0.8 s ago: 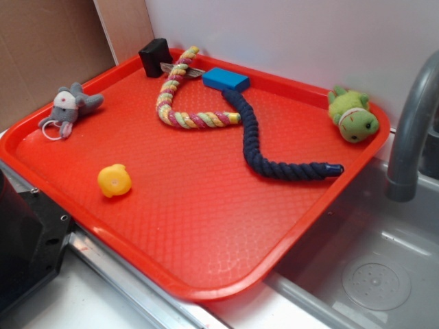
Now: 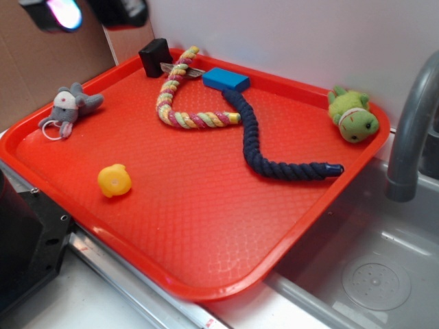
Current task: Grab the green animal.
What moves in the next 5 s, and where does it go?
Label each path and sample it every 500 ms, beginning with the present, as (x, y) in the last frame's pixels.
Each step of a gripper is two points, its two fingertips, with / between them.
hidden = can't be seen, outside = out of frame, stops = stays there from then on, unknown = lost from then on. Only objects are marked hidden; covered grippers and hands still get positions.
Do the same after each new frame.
black robot gripper: (69, 26)/(113, 25) (90, 42)/(135, 34) (111, 57)/(158, 43) (155, 94)/(203, 82) (254, 88)/(306, 83) (343, 94)/(397, 95) (279, 23)/(328, 25) (273, 23)/(324, 27) (268, 50)/(318, 52) (270, 104)/(320, 104) (302, 94)/(350, 92)

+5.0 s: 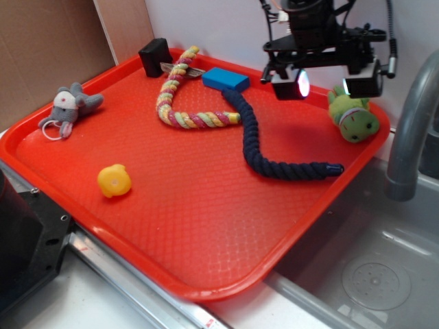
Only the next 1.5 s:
green plush turtle: (352, 115) (351, 116) (304, 88) (189, 18)
black robot gripper: (302, 94)/(350, 92) (322, 112)/(359, 112) (333, 123)/(365, 124) outside

